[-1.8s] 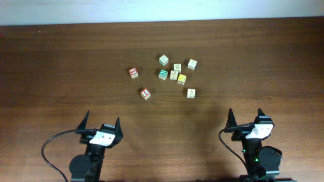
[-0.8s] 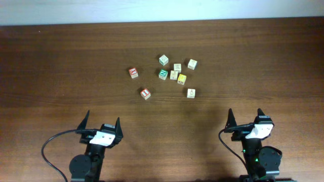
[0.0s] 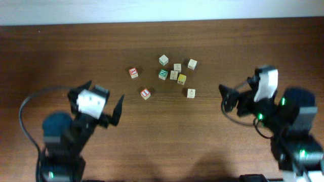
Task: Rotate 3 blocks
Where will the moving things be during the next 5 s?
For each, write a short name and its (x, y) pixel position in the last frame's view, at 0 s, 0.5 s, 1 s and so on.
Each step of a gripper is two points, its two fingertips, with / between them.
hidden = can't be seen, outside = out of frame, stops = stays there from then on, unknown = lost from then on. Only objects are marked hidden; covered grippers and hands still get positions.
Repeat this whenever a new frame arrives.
red I letter block: (146, 94) (146, 94) (146, 94) (146, 94) (146, 94) (146, 94) (146, 94) hidden (169, 110) (174, 111) (174, 111)
cream picture block with blue side: (191, 94) (191, 94) (191, 94) (187, 101) (181, 111) (181, 111) (181, 111) (181, 111) (182, 111) (185, 111) (187, 111)
robot's left gripper: (92, 81)/(121, 94) (108, 67)/(131, 75) (110, 68)/(132, 76) (101, 70)/(125, 72) (101, 70)/(125, 72) (101, 70)/(125, 72) (101, 70)/(125, 72) (101, 70)/(125, 72) (101, 70)/(125, 72) (101, 70)/(125, 72) (121, 61)/(132, 61)
robot's right gripper: (220, 86)/(246, 79) (186, 69)/(206, 67) (183, 86)/(197, 87) (189, 93)/(194, 93) (178, 109)/(184, 109) (158, 78)/(171, 78) (139, 94)/(150, 90) (147, 98)/(152, 96) (164, 110)/(170, 109) (165, 109)/(180, 108) (199, 67)/(217, 70)

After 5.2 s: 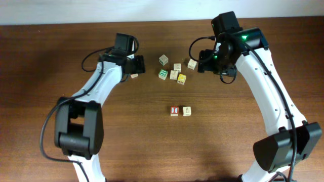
red Y letter block: (134, 73) hidden (133, 86) hidden (150, 104) (165, 111) (165, 111) (165, 111) (156, 112) stops
red I letter block: (174, 111) (174, 111) (174, 111) (174, 111) (174, 111) (177, 112) (177, 112) (176, 112) (163, 111) stops
cream picture block with blue side: (187, 111) (187, 111) (187, 111) (187, 111) (187, 111) (187, 111) (187, 111) (184, 112) (171, 111) stops
robot's left gripper: (128, 67)/(142, 65) (130, 70)/(137, 69) (129, 83)/(139, 82) (134, 87)/(141, 87) (147, 105)/(153, 105) (158, 113)/(172, 115) (131, 82)/(135, 81) (125, 74)/(128, 73) (125, 74)/(129, 73) (122, 64)/(126, 63) (120, 63)/(125, 62)
robot's right gripper: (200, 68)/(220, 71) (201, 69)/(221, 71) (201, 69)/(221, 71) (201, 70)/(221, 71) (201, 70)/(221, 72) (202, 71)/(222, 72) (207, 96)/(216, 96) (190, 110)/(192, 110) (172, 111)/(174, 110) (165, 94)/(165, 94) (162, 104)/(162, 104)

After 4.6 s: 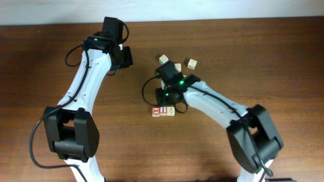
red Y letter block: (156, 112) (156, 112) (156, 112) (156, 112) (156, 112) (157, 112) (157, 112) (153, 112) (146, 113) stops
red I letter block: (163, 111) (163, 111) (163, 111) (163, 111) (163, 111) (165, 112) (165, 112) (160, 111) (153, 112) (150, 112) (153, 109)
cream picture block with blue side: (171, 111) (171, 111) (171, 111) (171, 111) (171, 111) (172, 111) (172, 111) (168, 111) (160, 111) (155, 111) hidden
robot's left gripper: (121, 63)/(125, 62) (120, 63)/(125, 62) (123, 74)/(125, 74) (138, 106)/(138, 106) (149, 110)/(149, 110) (154, 112)/(154, 112) (154, 111)/(154, 111) (151, 111)/(151, 111) (146, 112)/(146, 112) (139, 113)/(139, 113) (144, 105)/(144, 105)
robot's right gripper: (162, 99)/(162, 99) (162, 105)/(162, 105) (180, 97)/(180, 97) (180, 110)/(180, 110) (178, 110)/(178, 110) (179, 111)/(179, 111) (177, 110)/(177, 110) (171, 107)/(172, 107) (165, 109)/(165, 109) (159, 110)/(159, 110) (165, 108)/(165, 108)

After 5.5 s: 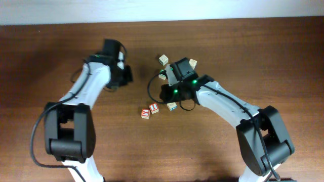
red I letter block: (154, 108) (153, 111) (153, 111) (152, 112) (152, 113) (151, 115) (151, 116) hidden hidden (151, 115) (151, 115)
robot's left gripper: (126, 81)/(126, 81) (116, 79)/(116, 79) stops
robot's right gripper: (159, 96)/(161, 96) (156, 104)/(157, 104) (157, 115)/(157, 115) (158, 105)/(159, 105) (152, 106)/(153, 106) (149, 108)/(149, 108) (149, 126)/(150, 126) (150, 123)/(150, 123) (150, 121)/(150, 121) (178, 90)/(178, 89) (171, 104)/(171, 104)

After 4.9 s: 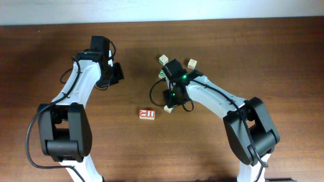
cream picture block with blue side: (169, 108) (159, 115) (158, 116) (158, 116) hidden hidden (157, 115) (157, 115) (159, 115) (163, 116) (164, 116)
robot's left gripper: (117, 80)/(117, 80) (117, 80)/(117, 80) (117, 81)/(117, 81) (117, 81)/(117, 81) (117, 81)/(117, 81) (117, 81)/(117, 81) (116, 84)/(116, 84) (121, 101)/(121, 101) (134, 109)/(134, 109) (145, 111)/(145, 111) (145, 112)/(145, 112)
robot's right gripper: (172, 101)/(172, 101) (164, 112)/(164, 112) (163, 115)/(163, 115) (160, 122)/(160, 122) (159, 123)/(159, 123) (157, 121)/(157, 121) (160, 112)/(160, 112) (169, 109)/(169, 109) (169, 113)/(169, 113) (169, 116)/(170, 116) (169, 117)/(169, 117)

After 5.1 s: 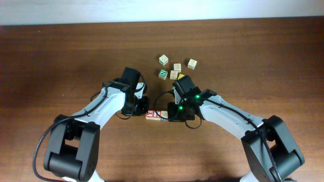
red I letter block: (157, 115) (157, 115) (157, 115) (153, 115) hidden hidden hidden (148, 112) stops
cream picture block with blue side: (164, 116) (165, 116) (164, 116) (160, 116) (156, 115) (153, 112) (150, 109) stops
robot's left gripper: (146, 112)/(146, 112) (146, 112)/(146, 112) (146, 112)/(146, 112) (143, 112)/(143, 112) (139, 111)/(139, 111) (142, 112)/(142, 112) (144, 113)/(144, 113) (122, 99)/(122, 99) (118, 88)/(118, 88) (93, 68)/(114, 65) (90, 72)/(116, 68)
robot's right gripper: (169, 117)/(169, 117) (172, 115)/(172, 115) (169, 117)/(169, 117) (165, 119)/(165, 119) (158, 113)/(158, 113) (151, 112)/(151, 112) (149, 109)/(149, 109) (148, 109)/(148, 109) (146, 103)/(146, 103) (170, 93)/(174, 91) (206, 124)/(234, 110)

